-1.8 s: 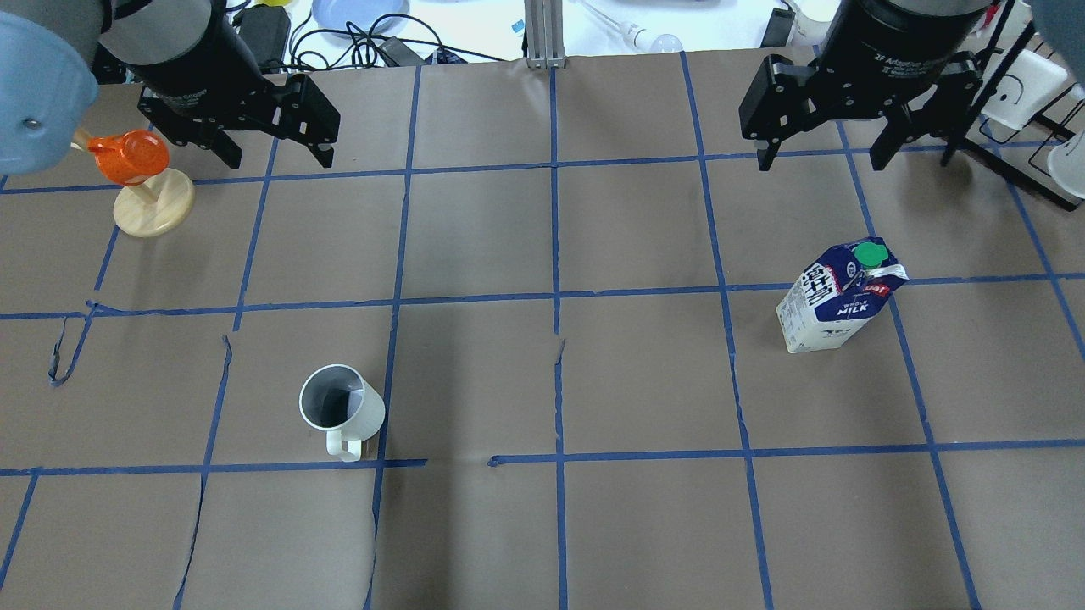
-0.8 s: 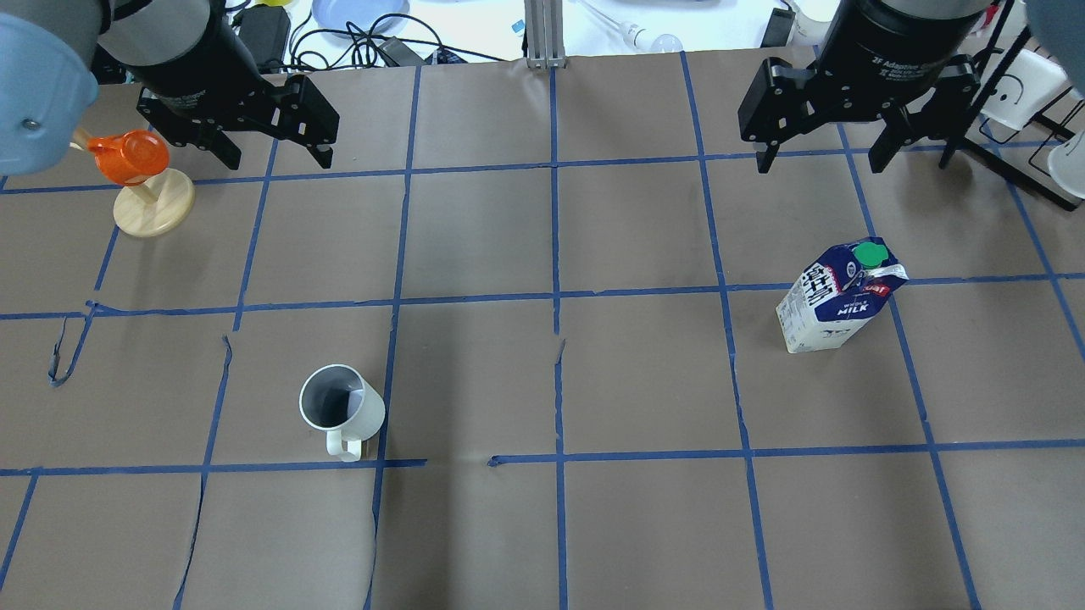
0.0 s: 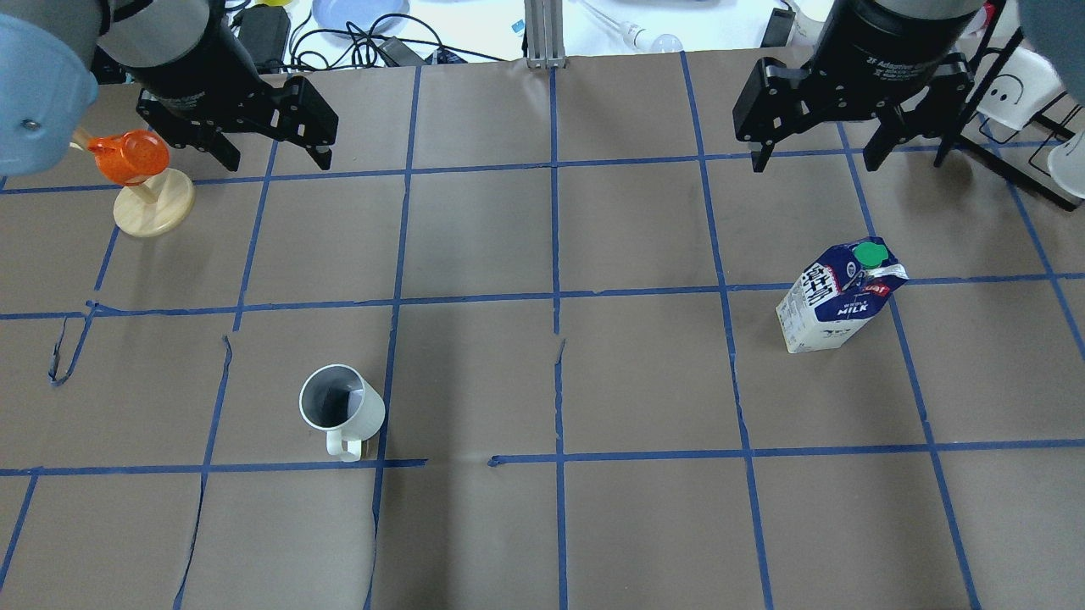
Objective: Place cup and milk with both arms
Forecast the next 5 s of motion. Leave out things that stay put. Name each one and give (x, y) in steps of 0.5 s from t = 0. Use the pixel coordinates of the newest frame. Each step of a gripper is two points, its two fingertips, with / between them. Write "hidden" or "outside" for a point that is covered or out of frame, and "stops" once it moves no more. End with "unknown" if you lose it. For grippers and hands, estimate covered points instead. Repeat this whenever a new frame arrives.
white mug: (342, 408) (342, 408) (342, 408) (342, 408) (342, 408) (342, 408) (342, 408) (345, 404) (356, 381) (374, 333) (432, 219)
robot's left gripper: (240, 166)/(325, 164) (242, 171)/(326, 169) (243, 174)/(326, 172) (239, 229)/(321, 230) (238, 308)/(312, 307) (264, 367)/(333, 366) (275, 392)/(342, 391) (286, 401)/(345, 400) (328, 396)/(337, 396) (334, 337)/(338, 337) (397, 210)/(400, 209)

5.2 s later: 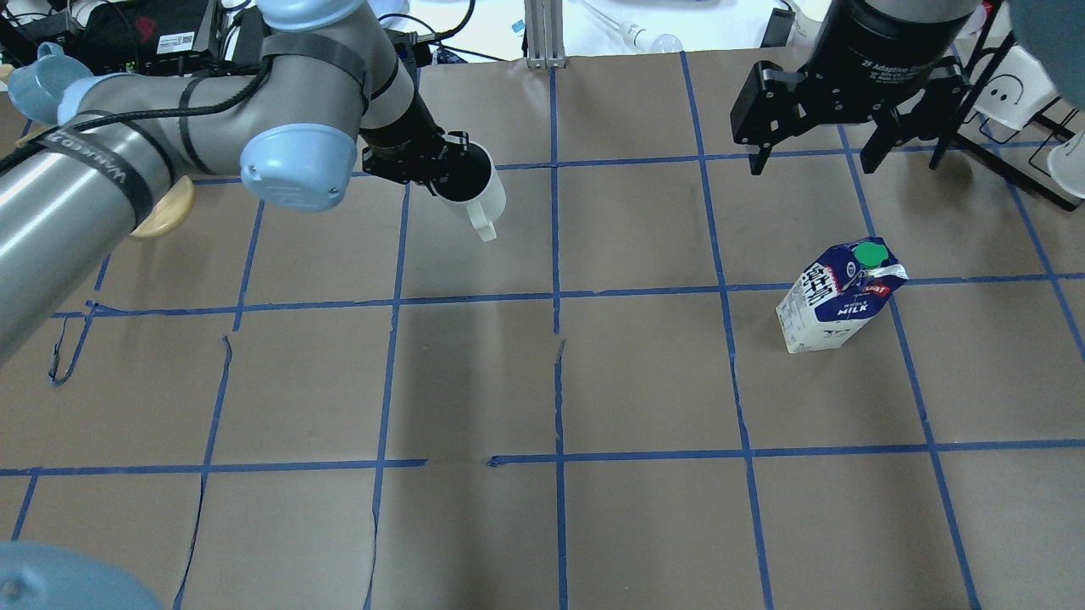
white mug: (470, 185) (520, 195) (535, 204) stops
blue and white milk carton: (839, 297) (839, 297) (839, 297) (839, 297) (839, 297) (840, 296) (843, 287) (796, 220) (681, 182) (650, 185) (620, 188)
robot's left gripper: (437, 188)/(440, 188) (492, 191)/(495, 191) (509, 208)/(511, 208) (501, 183)/(531, 179) (401, 131)/(469, 130) (318, 115)/(398, 115) (284, 120)/(366, 117) (272, 116)/(355, 113) stops
robot's right gripper: (758, 165)/(860, 164) (762, 165)/(864, 165) (799, 176)/(892, 170) (828, 226)/(909, 215) (818, 270)/(889, 257) (833, 278)/(883, 267) (842, 266)/(869, 261) (802, 181)/(829, 179) (673, 157)/(698, 156) (610, 166)/(634, 167) (598, 168)/(621, 169)

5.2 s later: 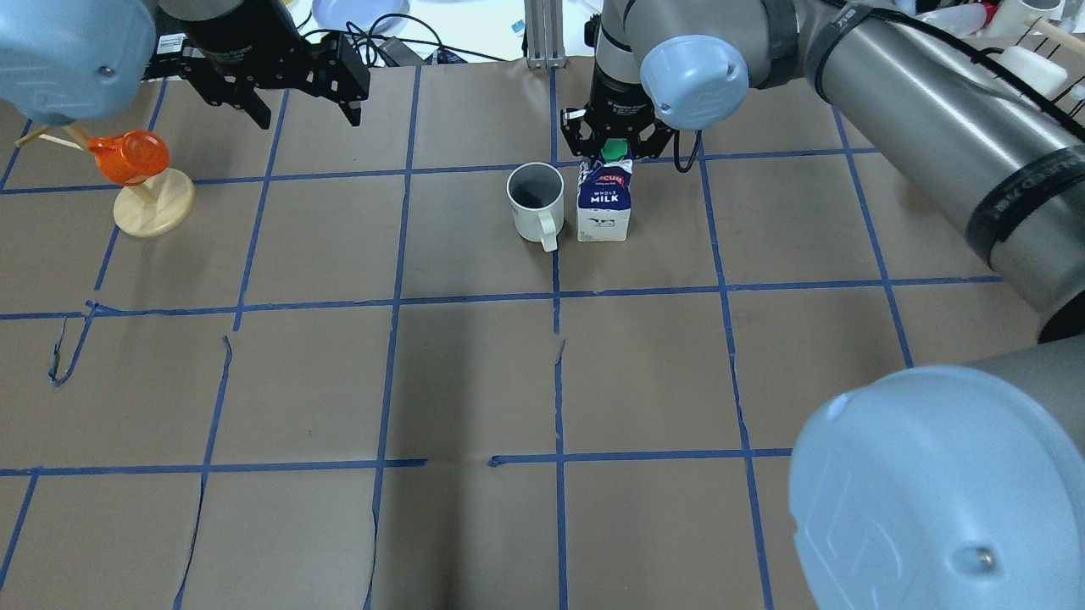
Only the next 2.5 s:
robot's right gripper: (595, 168)/(623, 169) (588, 139)/(657, 142) (665, 118)/(756, 118) (722, 165)/(821, 163) (728, 162)/(827, 159) (765, 145)/(865, 143)

